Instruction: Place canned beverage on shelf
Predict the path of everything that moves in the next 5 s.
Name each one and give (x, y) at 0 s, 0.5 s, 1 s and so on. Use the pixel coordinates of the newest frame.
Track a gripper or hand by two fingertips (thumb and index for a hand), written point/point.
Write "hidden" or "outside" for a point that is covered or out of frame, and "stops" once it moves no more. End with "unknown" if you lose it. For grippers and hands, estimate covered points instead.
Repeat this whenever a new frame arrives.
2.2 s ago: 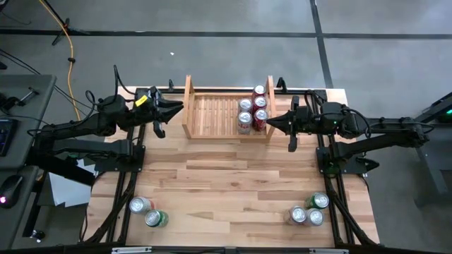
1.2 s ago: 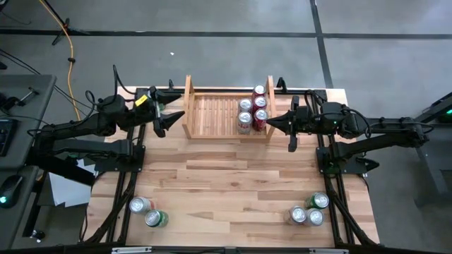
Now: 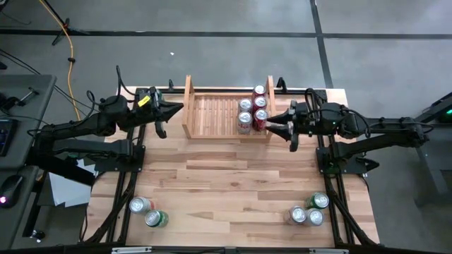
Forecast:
silver soda can: (295, 215) (295, 215) (295, 215) (295, 215) hidden hidden hidden (237, 150) (232, 133) (225, 129) (230, 123)
robot's left gripper: (184, 105)/(184, 105) (184, 106)/(184, 106) (183, 111)/(183, 111) (183, 114)/(183, 114) (183, 114)/(183, 114) (182, 112)/(182, 112) (185, 111)/(186, 115) (197, 123)/(194, 138) (217, 119)/(219, 135) (221, 123)/(223, 137) (215, 120)/(216, 135)
robot's right gripper: (266, 127)/(266, 120) (267, 134)/(266, 117) (286, 186)/(284, 168) (292, 218)/(298, 198) (297, 225)/(303, 205) (298, 222)/(302, 207) (271, 182)/(277, 167) (244, 150)/(246, 135) (240, 139)/(237, 124) (233, 135)/(230, 119) (237, 132)/(235, 118)

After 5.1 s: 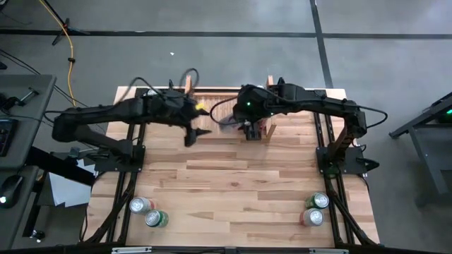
silver soda can: (232, 122) (238, 104) (242, 91) (243, 94) stops
robot's left gripper: (209, 115)/(211, 130) (182, 94)/(187, 108) stops
robot's right gripper: (239, 128)/(238, 114) (240, 90)/(249, 80) (241, 94)/(250, 87) (243, 95)/(252, 88) (242, 97)/(252, 90) (244, 98)/(253, 91) (242, 97)/(252, 90) (240, 96)/(250, 88) (240, 96)/(250, 88) (240, 99)/(250, 92) (241, 100)/(251, 92)

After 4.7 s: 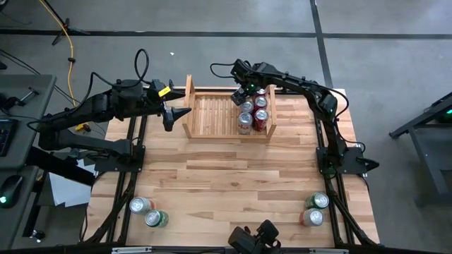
silver soda can: (244, 95) (244, 95) (245, 95) (244, 95) (238, 96) (230, 103) (230, 108) (222, 106) stops
hand on the right: outside outside outside outside outside outside (261, 246)/(272, 237) (271, 250)/(282, 243) outside outside outside
robot's left gripper: (185, 95)/(191, 108) (185, 95)/(191, 108) (185, 95)/(191, 108) (185, 95)/(191, 108) (185, 95)/(191, 108) (185, 95)/(191, 108) (185, 95)/(191, 108) (202, 83)/(212, 90) (213, 91)/(224, 97) (211, 102)/(221, 107) (211, 105)/(222, 110)
robot's right gripper: (240, 99)/(250, 92) (242, 100)/(251, 93) (243, 101)/(253, 94) (243, 101)/(253, 94) (242, 103)/(254, 94) (242, 102)/(254, 93) (234, 92)/(246, 83) (237, 85)/(248, 74) (245, 77)/(257, 67) (243, 79)/(255, 69) (242, 79)/(254, 69)

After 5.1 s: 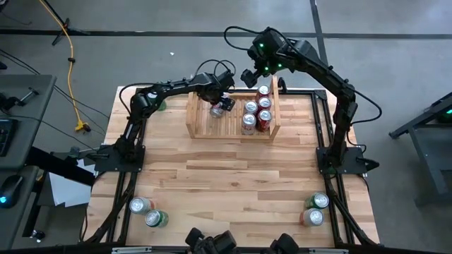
silver soda can: (219, 107) (221, 110) (221, 109) (217, 97) (209, 80) (200, 71) (191, 64) (185, 59) (191, 61) (196, 64) (200, 66)
robot's left gripper: (211, 105)/(222, 110) (214, 110)/(224, 114) (214, 108)/(222, 113) (212, 92)/(220, 98) (201, 74)/(209, 79) (191, 66)/(190, 62) (188, 63)/(184, 58) (188, 64)/(182, 59) (196, 67)/(190, 62) (200, 68)/(194, 65) (202, 69)/(196, 65)
robot's right gripper: (242, 79)/(254, 69) (241, 78)/(253, 68) (241, 78)/(253, 68) (239, 76)/(250, 65) (240, 92)/(246, 78) (214, 104)/(218, 88) (202, 96)/(211, 75) (194, 87)/(206, 66) (192, 85)/(204, 65) (195, 80)/(208, 60) (194, 77)/(208, 57)

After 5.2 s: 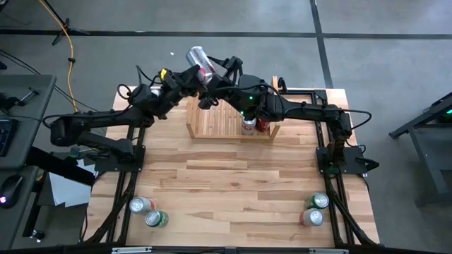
silver soda can: (202, 66) (202, 66) (202, 65) (201, 64) (212, 59) (227, 59) (253, 74) (255, 83) (247, 90) (244, 94) (244, 95)
robot's left gripper: (205, 71)/(200, 66) (201, 67)/(196, 63) (203, 68)/(198, 65) (204, 69)/(198, 65) (204, 66)/(198, 64) (190, 57)/(184, 57) (187, 66)/(192, 70) (195, 76)/(203, 83) (211, 71)/(217, 85) (226, 85)/(226, 85) (233, 99)/(233, 99)
robot's right gripper: (193, 76)/(207, 56) (196, 76)/(210, 57) (196, 76)/(209, 57) (198, 74)/(209, 58) (205, 73)/(215, 57) (222, 66)/(233, 51) (248, 76)/(259, 70) (246, 90)/(257, 84) (243, 98)/(250, 88) stops

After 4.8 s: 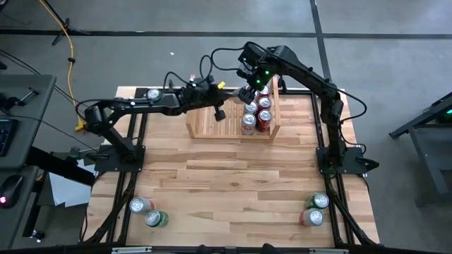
silver soda can: (244, 95) (244, 95) (247, 92) (251, 89) (251, 93) stops
robot's left gripper: (232, 96)/(232, 96) (234, 100)/(234, 100) (233, 103)/(233, 103) (227, 95)/(227, 95) (226, 97)/(226, 97) (227, 100)/(227, 100) (227, 101)/(227, 101) stops
robot's right gripper: (241, 100)/(249, 91) (241, 101)/(249, 91) (242, 94)/(251, 85) (245, 89)/(256, 82) (244, 96)/(254, 89) (243, 100)/(252, 92) (247, 101)/(250, 90) stops

